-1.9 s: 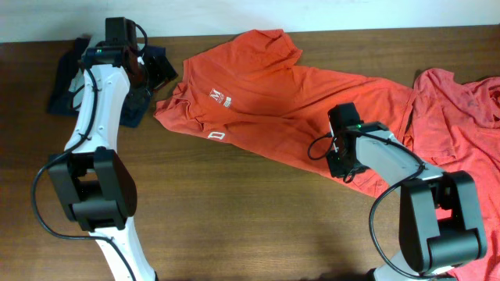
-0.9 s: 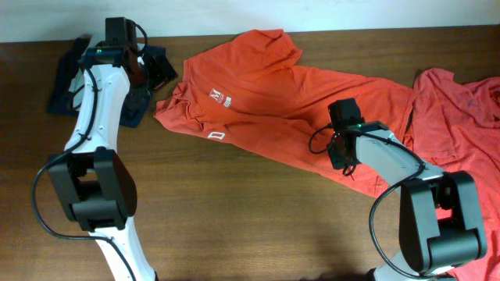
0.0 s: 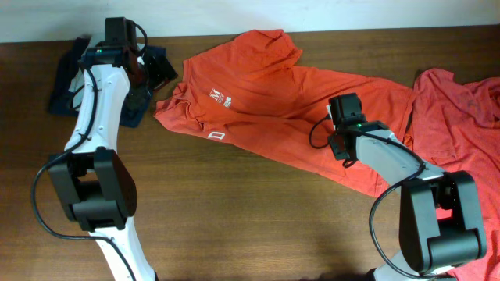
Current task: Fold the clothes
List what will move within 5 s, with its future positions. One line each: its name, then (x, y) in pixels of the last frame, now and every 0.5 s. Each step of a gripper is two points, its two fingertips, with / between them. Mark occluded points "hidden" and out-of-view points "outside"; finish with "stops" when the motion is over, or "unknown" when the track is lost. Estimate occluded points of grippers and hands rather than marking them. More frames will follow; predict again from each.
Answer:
robot's right gripper: (352, 142)/(354, 141) (365, 139)/(369, 138) (375, 124)/(386, 123) (355, 136)/(355, 136) (346, 149)/(347, 149) (346, 157)/(347, 157) (366, 149)/(367, 149) (371, 153)/(381, 153) (352, 152)/(360, 152) (351, 151)/(359, 151) (352, 158)/(359, 158)

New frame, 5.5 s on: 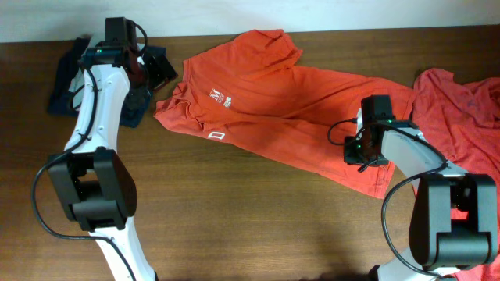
robot's left gripper: (144, 98)/(172, 76) (144, 98)/(172, 76) (144, 98)/(172, 76) (144, 98)/(172, 76) (144, 98)/(172, 76) (144, 98)/(172, 76) (144, 98)/(172, 76) (144, 98)/(172, 76) (144, 98)/(172, 76) (144, 98)/(172, 76) (150, 92)/(163, 83)
robot's right gripper: (350, 157)/(360, 158) (352, 157)/(358, 158) (351, 157)/(359, 158) (351, 158)/(359, 159) (355, 158)/(355, 158) (365, 153)/(365, 153) (372, 144)/(372, 144) (378, 126)/(385, 127) (377, 118)/(395, 118) (379, 122)/(416, 130) (379, 124)/(416, 132)

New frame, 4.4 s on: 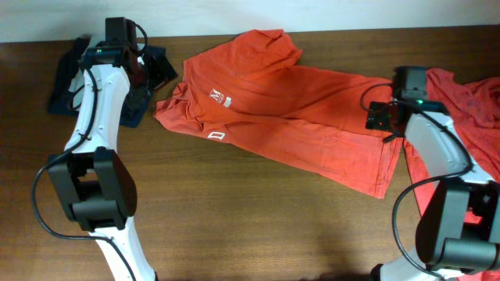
robot's left gripper: (144, 98)/(172, 76) (145, 95)/(166, 79) (184, 107)/(198, 97) (181, 106)/(196, 97) (184, 101)/(189, 98) (192, 84)/(196, 81) (203, 72)/(208, 69) (199, 84)/(209, 81) (197, 85)/(212, 85) (200, 79)/(214, 79) (199, 81)/(213, 82)

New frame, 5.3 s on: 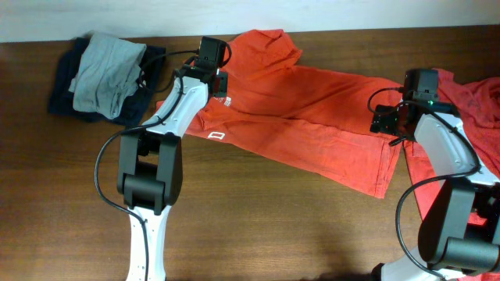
robot's left gripper: (201, 83)/(215, 83) (201, 82)/(213, 82) (202, 85)/(206, 85) (201, 65)/(206, 65) (204, 74)/(215, 75) (204, 81)/(215, 82) (204, 84)/(208, 84) (206, 67)/(209, 67) (200, 74)/(213, 75) (201, 80)/(213, 81) (204, 82)/(216, 83)

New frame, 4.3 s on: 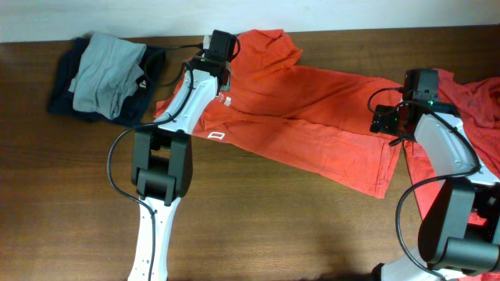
robot's left gripper: (200, 78)/(213, 78) (203, 82)/(216, 83) (204, 83)/(215, 84) (203, 87)/(214, 88) (206, 83)/(206, 83) (203, 73)/(203, 73) (203, 62)/(203, 62) (187, 60)/(219, 55) (159, 58)/(196, 51) (143, 77)/(180, 69) (141, 73)/(179, 66)
robot's right gripper: (379, 124)/(416, 132) (379, 124)/(416, 132) (379, 124)/(416, 132) (379, 123)/(416, 132) (379, 123)/(416, 132) (379, 124)/(416, 132) (379, 124)/(416, 132) (379, 124)/(415, 132) (379, 118)/(416, 127) (337, 124)/(364, 130) (359, 158)/(392, 176)

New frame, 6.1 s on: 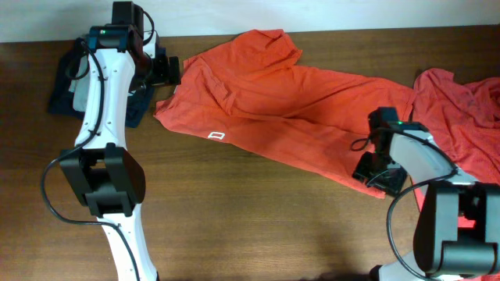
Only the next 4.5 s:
orange t-shirt with white logo: (286, 111) (286, 111) (291, 113) (296, 116) (298, 117) (295, 119) (290, 123) stops
robot's left gripper: (142, 86)/(178, 80) (142, 86)/(178, 80) (144, 88)/(180, 81) (160, 124)/(192, 116) (167, 132)/(188, 127) (172, 147)/(180, 145) (156, 174)/(167, 171) (151, 185)/(165, 182) (165, 171)/(181, 167) (162, 159)/(184, 152)
robot's right gripper: (363, 182)/(386, 193) (368, 184)/(376, 189) (384, 190)/(384, 191) (396, 189)/(397, 190) (395, 168)/(411, 179) (397, 150)/(410, 159) (392, 147)/(405, 155) (386, 143)/(399, 150) stops

